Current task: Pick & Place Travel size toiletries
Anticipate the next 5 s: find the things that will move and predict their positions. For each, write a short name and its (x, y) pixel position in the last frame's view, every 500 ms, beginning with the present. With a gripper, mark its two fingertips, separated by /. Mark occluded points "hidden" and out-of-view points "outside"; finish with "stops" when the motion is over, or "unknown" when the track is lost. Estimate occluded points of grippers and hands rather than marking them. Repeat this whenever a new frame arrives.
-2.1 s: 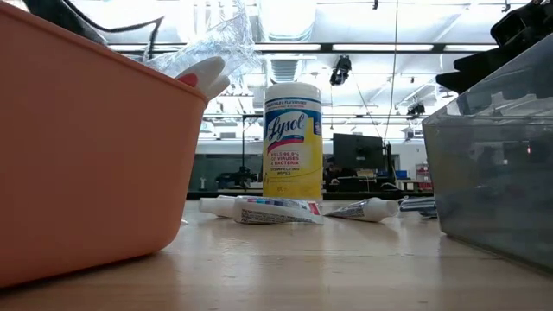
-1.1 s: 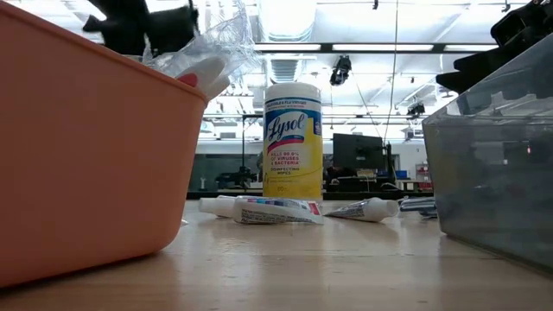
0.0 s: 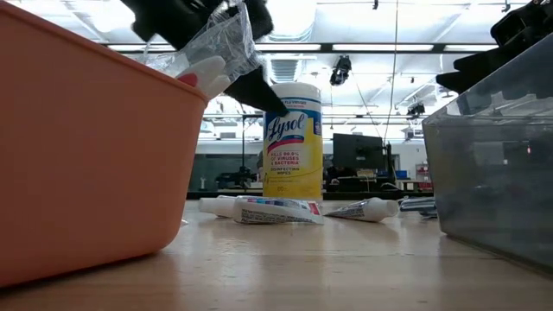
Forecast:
white toothpaste tube: (246, 206) (242, 206) (238, 206) (233, 206) (229, 207) stops
robot's left gripper: (293, 96)/(292, 92) (321, 142)/(314, 146) (319, 179)/(312, 185) (308, 191)/(305, 194) (310, 156)/(308, 157) (284, 81)/(283, 81) (209, 91)/(211, 91) (192, 105)/(195, 106) (177, 123)/(181, 123) (161, 138)/(164, 139) (156, 141)/(162, 143)

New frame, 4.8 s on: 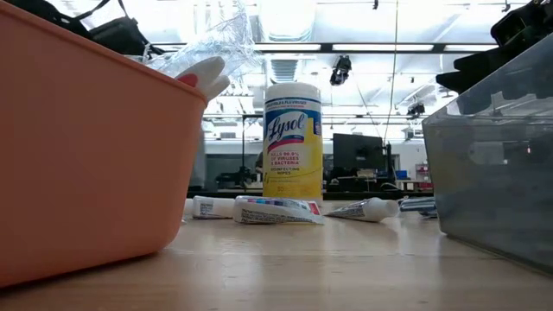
robot's left gripper: (157, 142)/(161, 143) (155, 141)/(164, 143) (177, 126)/(185, 126) (211, 88)/(218, 84) (230, 108)/(236, 103) (275, 93)/(281, 89) (294, 98)/(299, 94) (291, 105)/(295, 101) (272, 129)/(276, 126) (253, 147)/(257, 145) (239, 162)/(243, 159)

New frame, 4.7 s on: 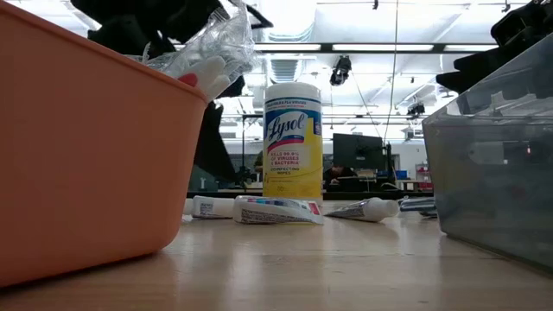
white toothpaste tube: (226, 207) (226, 207) (226, 207) (228, 206) (229, 206) (237, 195) (279, 151) (335, 75) (418, 40) (511, 36) hidden
robot's left gripper: (244, 157)/(248, 154) (235, 166)/(238, 162) (218, 182)/(220, 180) (221, 178)/(221, 181) (217, 184)/(216, 188) (224, 179)/(224, 181) (262, 139)/(263, 140) (306, 80)/(310, 78) (365, 47)/(368, 41) (464, 32)/(470, 24) (504, 47)/(515, 37)

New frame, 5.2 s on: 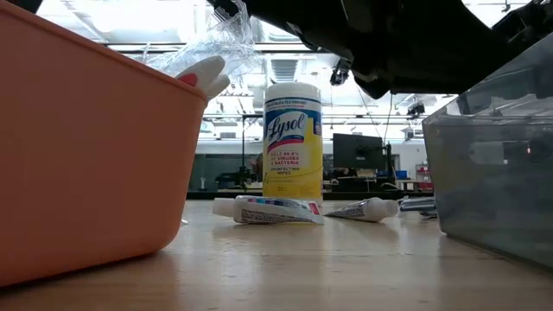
salmon pink plastic bin: (88, 152) (88, 152) (88, 152) (88, 152) (88, 152) (88, 152) (88, 152) (87, 152) (74, 150) (66, 149) (64, 148)
robot's left gripper: (504, 47)/(514, 39) (488, 50)/(505, 32) (364, 45)/(364, 33) (279, 100)/(280, 94) (257, 141)/(258, 142) (239, 165)/(238, 166) (230, 174)/(228, 176) (246, 183)/(244, 184) (244, 177)/(236, 176) (259, 149)/(250, 143) outside

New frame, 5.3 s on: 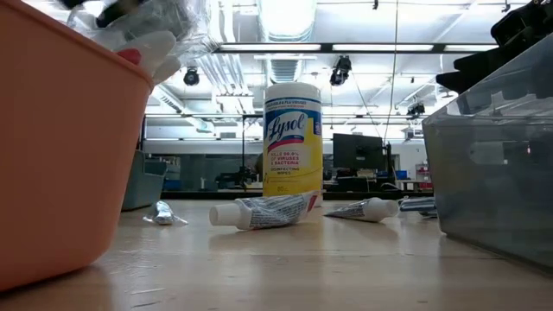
shiny plastic-wrapped toiletry: (164, 214) (164, 214) (164, 214) (164, 214) (164, 214) (164, 214) (149, 213) (136, 213) stops
salmon pink plastic bin: (63, 147) (60, 157) (54, 168) (51, 169) (51, 169) (51, 169) (42, 164) (31, 158) stops
robot's left gripper: outside (33, 116)/(32, 116) (43, 124)/(42, 124) (90, 81)/(89, 80) (212, 47)/(208, 43) (226, 121)/(209, 123) (215, 168)/(196, 174) (197, 155)/(177, 158) (168, 157)/(150, 154) (153, 162)/(150, 157) (134, 197)/(132, 198)

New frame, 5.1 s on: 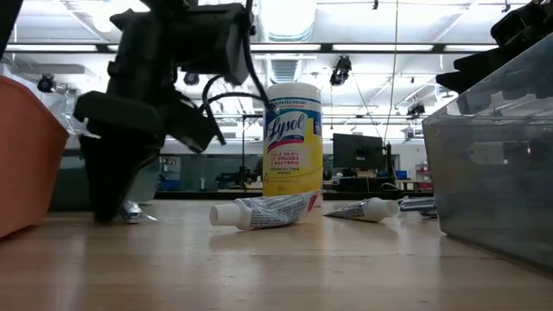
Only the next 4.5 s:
shiny plastic-wrapped toiletry: (132, 213) hidden hidden hidden hidden hidden (222, 158) (202, 153) (169, 145) (136, 136)
robot's left gripper: (142, 195)/(141, 197) (229, 162)/(224, 165) (268, 159)/(280, 156) (272, 171)/(286, 170) (253, 187)/(268, 188) (246, 190)/(255, 191) (248, 164)/(251, 164) (224, 103)/(226, 102) (194, 75)/(197, 75) (149, 102)/(152, 102)

